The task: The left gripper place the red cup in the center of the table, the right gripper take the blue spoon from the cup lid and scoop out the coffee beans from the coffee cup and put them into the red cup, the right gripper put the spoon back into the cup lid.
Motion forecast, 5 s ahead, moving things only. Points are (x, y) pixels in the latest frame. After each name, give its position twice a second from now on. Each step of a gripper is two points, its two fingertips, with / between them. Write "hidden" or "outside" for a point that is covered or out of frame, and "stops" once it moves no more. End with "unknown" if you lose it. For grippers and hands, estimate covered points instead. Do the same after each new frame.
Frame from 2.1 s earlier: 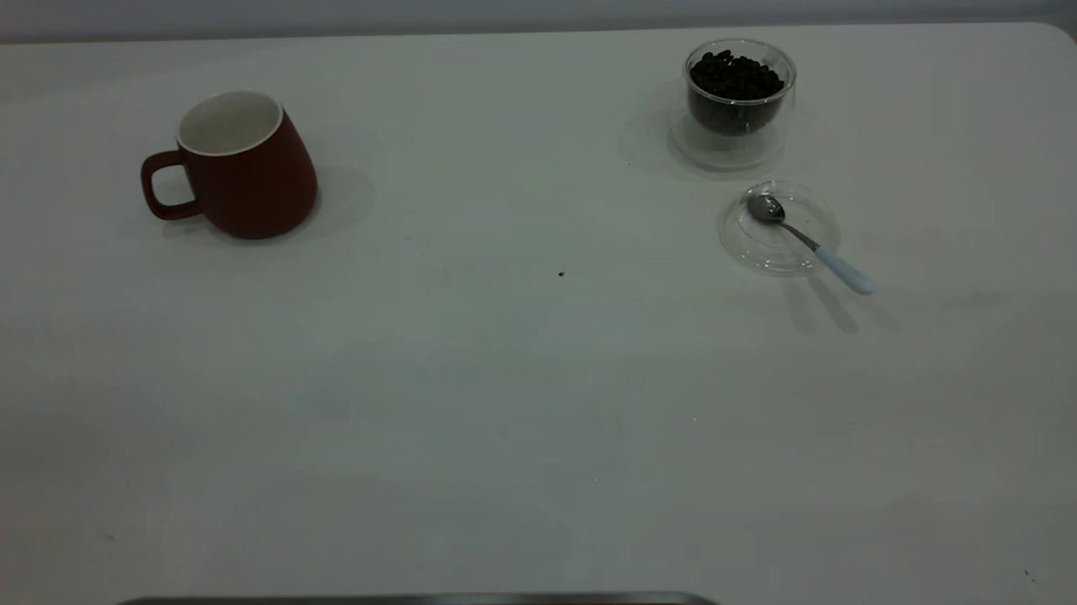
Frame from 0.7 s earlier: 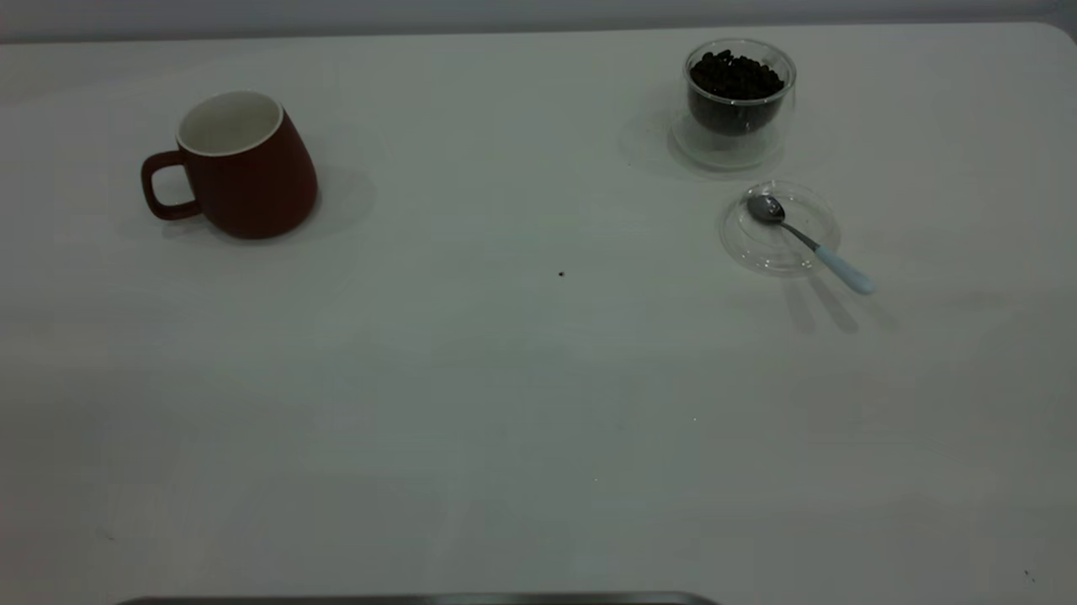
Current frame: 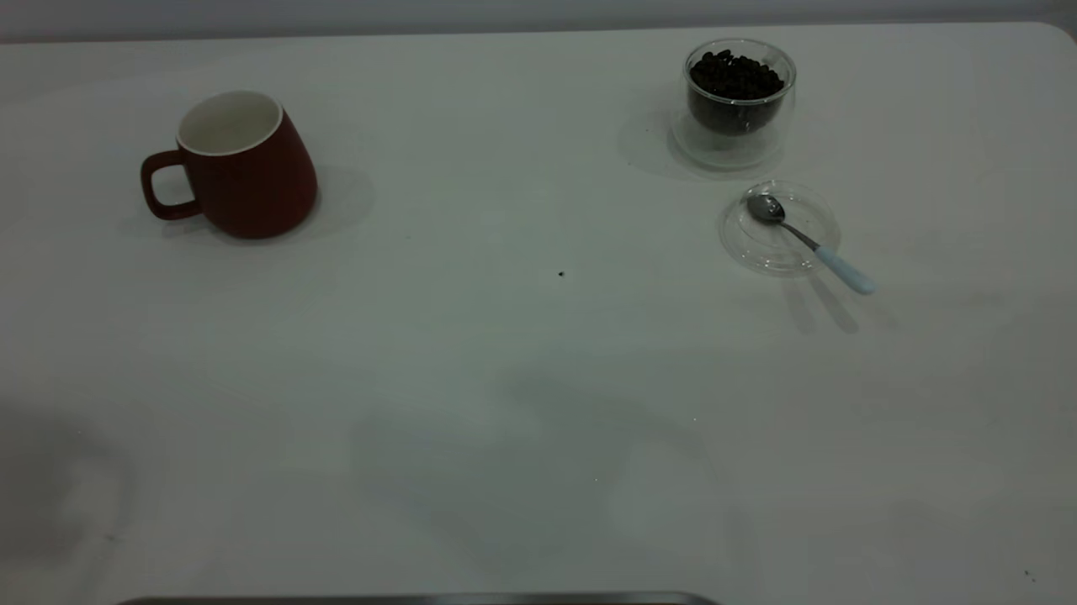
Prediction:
red cup: (234, 165) (234, 165) (234, 165) (234, 165) (284, 153) (413, 154) (478, 161) stops
robot's left gripper: outside outside (62, 60)/(93, 106) (130, 128)/(153, 170) (224, 132)/(241, 176) (387, 128)/(397, 180) (385, 46)/(407, 98) outside outside outside outside

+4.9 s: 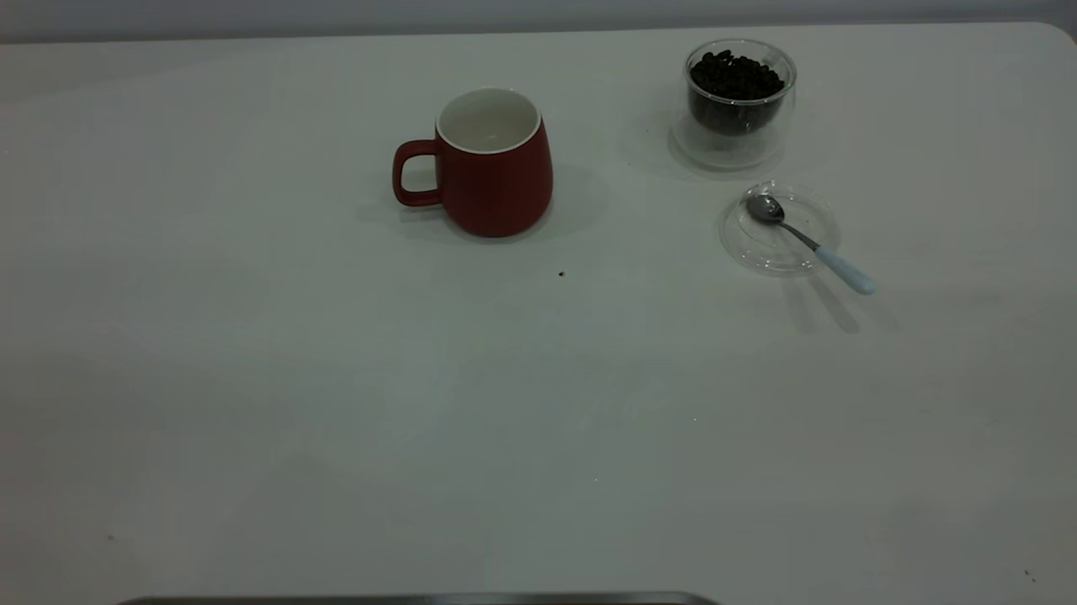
robot's right gripper: outside outside outside outside outside outside outside/(958, 52) (928, 84)/(962, 152) (933, 197)/(955, 266) (883, 266)/(903, 328) (853, 253)/(870, 310)

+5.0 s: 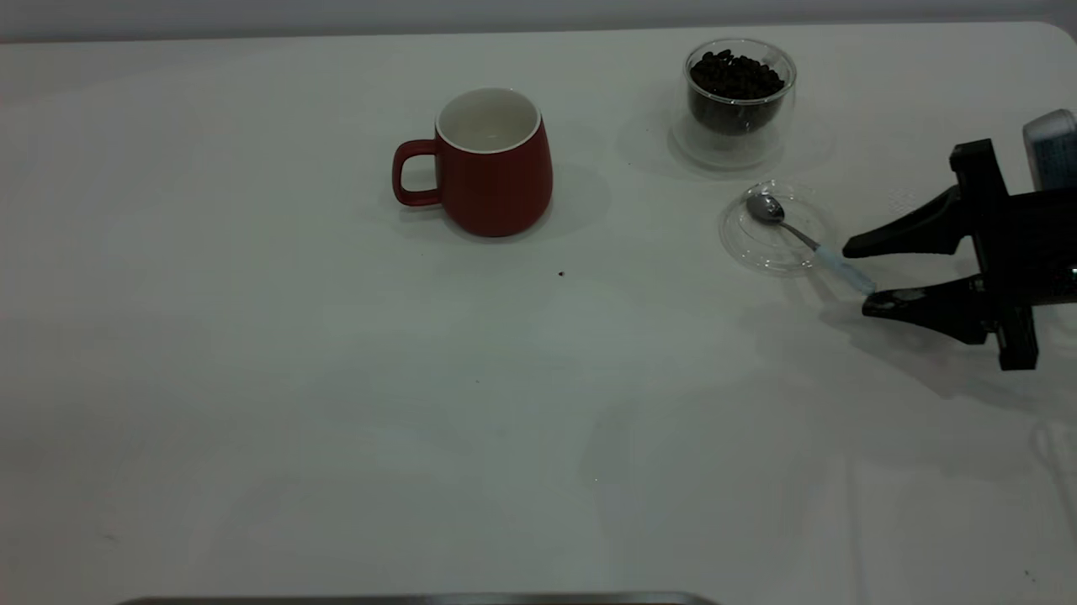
blue-handled spoon: (809, 242) (809, 242) (806, 237) (809, 233) (822, 193) (826, 144) (822, 110) (818, 78) (810, 86) (793, 91) (781, 86)
robot's right gripper: (851, 250)/(867, 307) (841, 268)/(854, 309) (837, 269)/(844, 291) (834, 265)/(837, 278) (865, 251)/(868, 265) (892, 125)/(893, 141) (837, 112)/(844, 125) (856, 93)/(866, 102) (837, 108)/(847, 116) (825, 107)/(835, 115) (813, 106)/(822, 115)

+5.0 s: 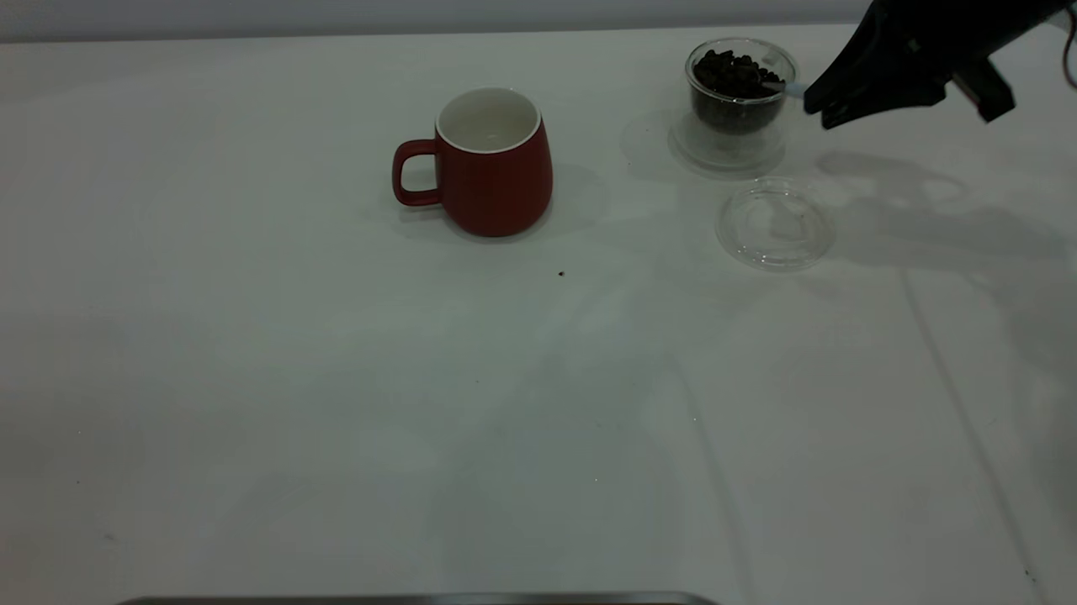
blue-handled spoon: (781, 86) (779, 78) (776, 71) (789, 59) (777, 34) (687, 43) (573, 69) (550, 96) (566, 118) (569, 87) (567, 102)
robot's right gripper: (813, 106)/(822, 115) (804, 104)/(811, 115) (816, 91)/(821, 103) (826, 80)/(830, 93) (825, 57)/(827, 71) (735, 68)/(738, 82) (624, 93)/(628, 106) (602, 121)/(608, 133) (627, 160)/(634, 166) (639, 136)/(646, 140) (634, 139)/(643, 143)

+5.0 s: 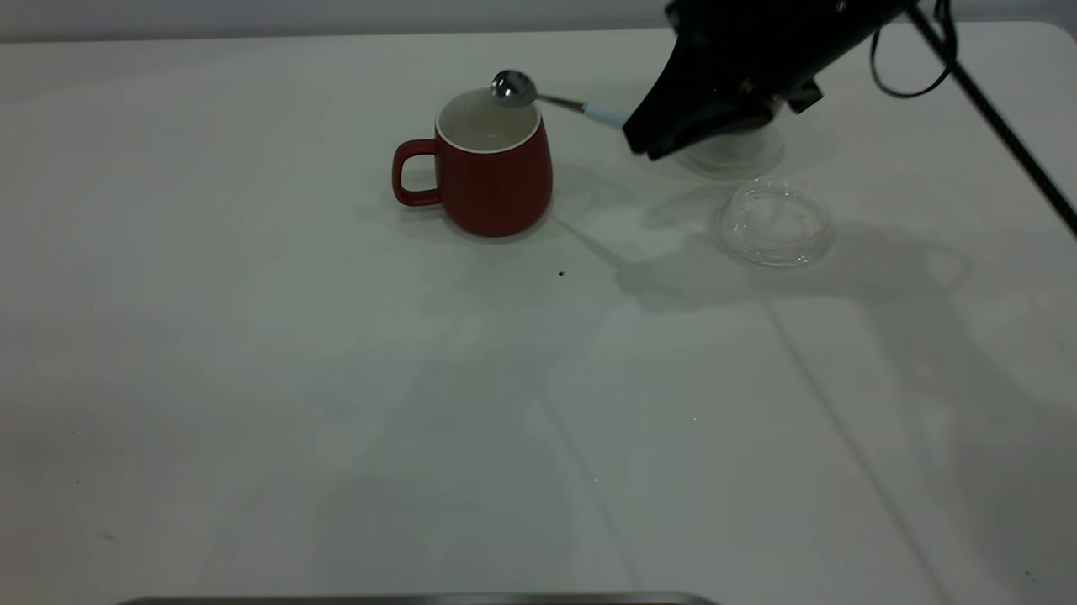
blue-handled spoon: (567, 104) (708, 82) (806, 143) (833, 177) (831, 207) (823, 209) (812, 214) (810, 218) stops
robot's right gripper: (636, 134)/(645, 138) (772, 98)/(781, 109) (868, 168)/(875, 181) (889, 203)/(896, 217) (868, 231)/(872, 245) (857, 239)/(861, 253) (839, 248)/(842, 261) (838, 249)/(842, 262) (832, 228)/(848, 284) (891, 259)/(930, 316) outside

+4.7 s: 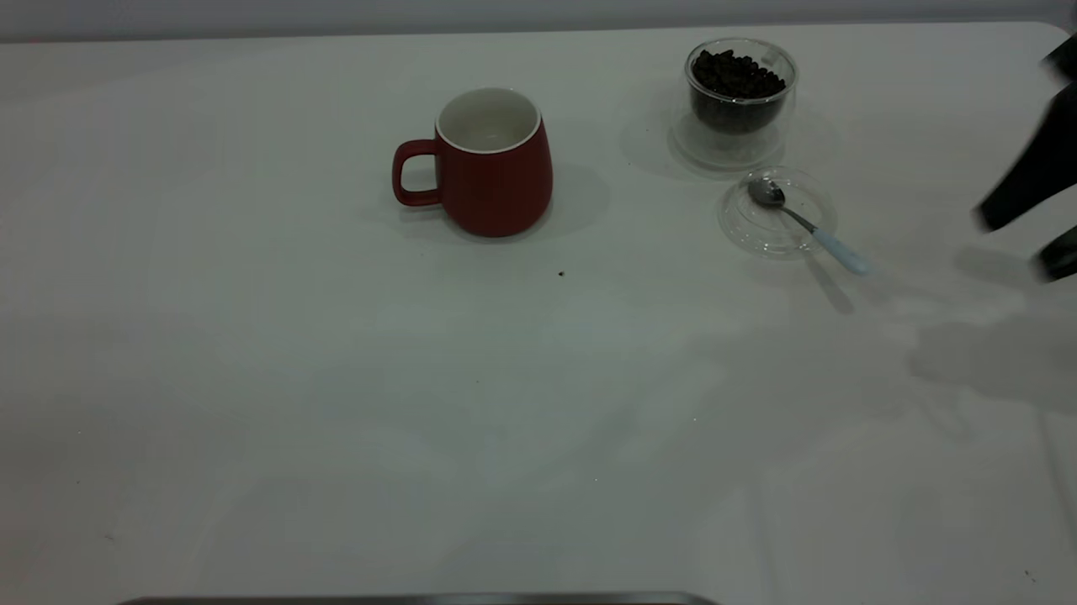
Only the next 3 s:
robot's right gripper: (987, 222)/(1044, 273) outside outside outside outside outside outside

